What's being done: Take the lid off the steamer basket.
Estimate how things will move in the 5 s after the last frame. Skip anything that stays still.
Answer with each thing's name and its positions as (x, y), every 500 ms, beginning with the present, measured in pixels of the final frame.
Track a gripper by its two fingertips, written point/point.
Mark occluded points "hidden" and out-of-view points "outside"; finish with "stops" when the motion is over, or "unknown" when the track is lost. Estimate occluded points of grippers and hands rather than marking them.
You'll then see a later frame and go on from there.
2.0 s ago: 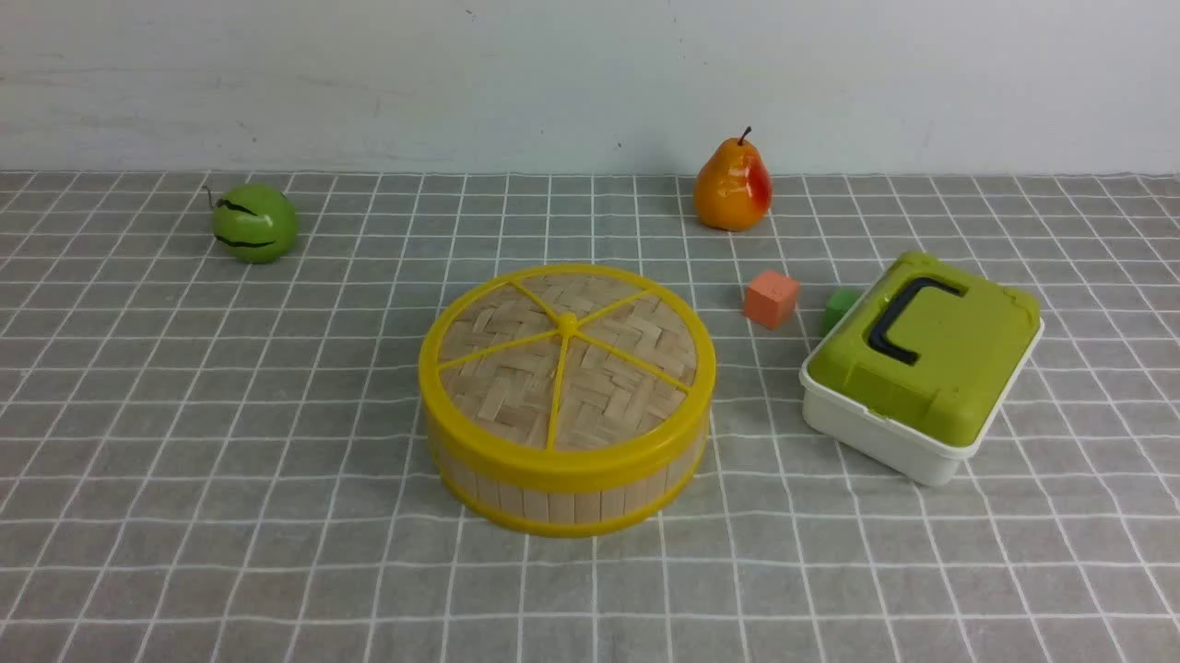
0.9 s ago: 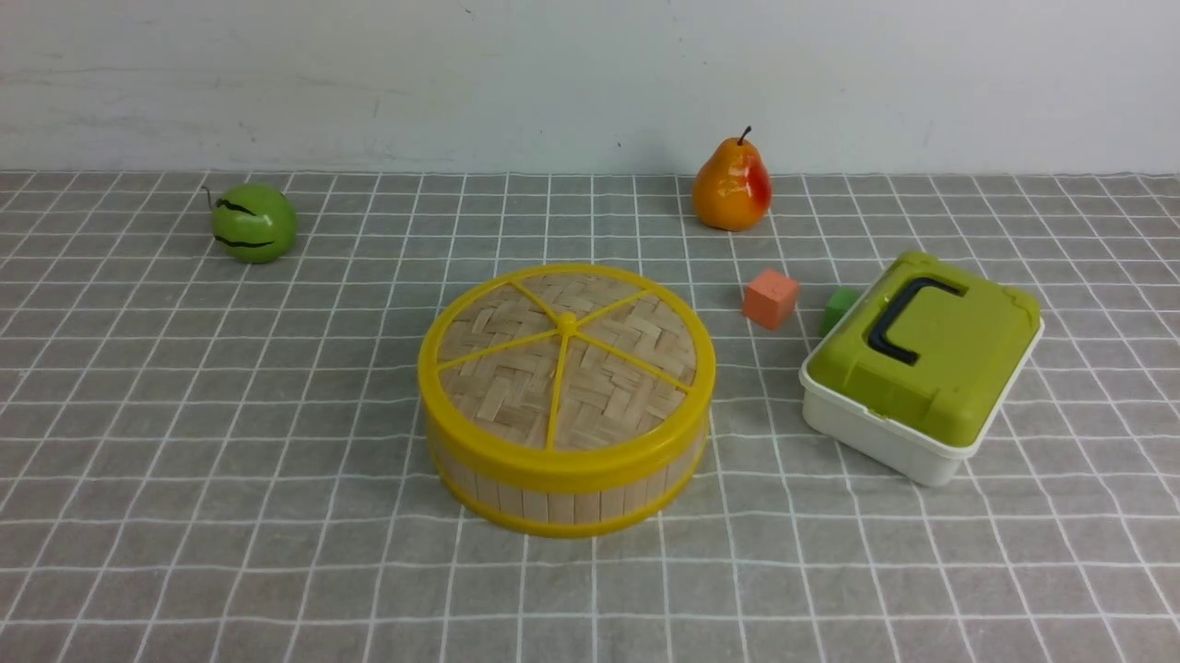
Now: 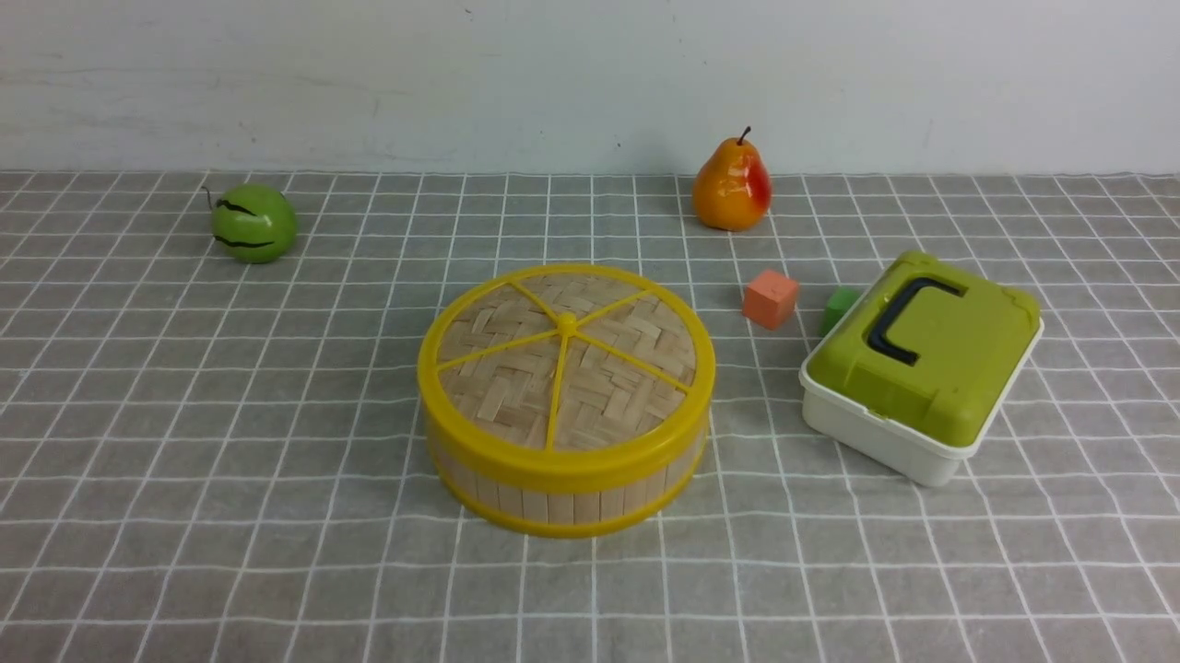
yellow-rimmed woven bamboo steamer lid: (568, 370) (568, 370) (568, 370) (568, 370) (568, 370) (568, 370) (568, 370) (570, 348) (389, 311) (208, 274) (283, 371)
robot's left gripper: outside outside outside (130, 2)/(130, 2) (497, 227)/(497, 227) (548, 299)/(589, 319) (558, 320)/(588, 331) (565, 293)/(581, 298) (421, 50)/(441, 53) (202, 225)/(220, 224) (273, 328)/(296, 326)

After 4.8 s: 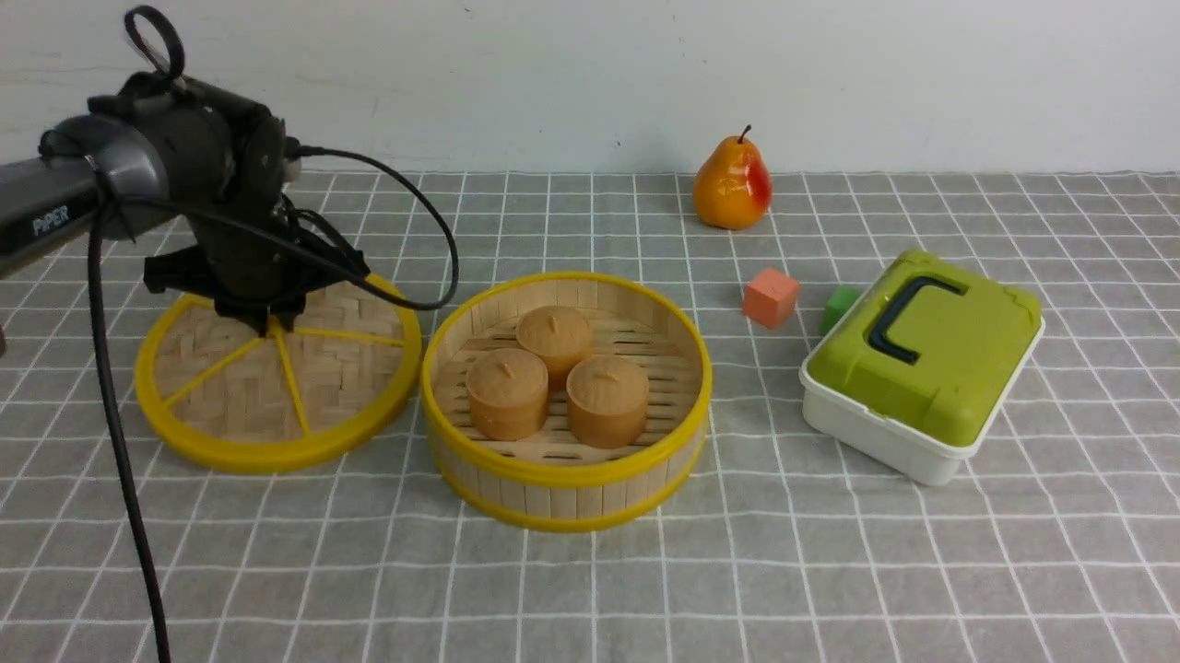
robot's left gripper: (267, 319)/(283, 318) (262, 196)/(305, 189) outside outside (16, 643)/(16, 643) outside outside outside stops

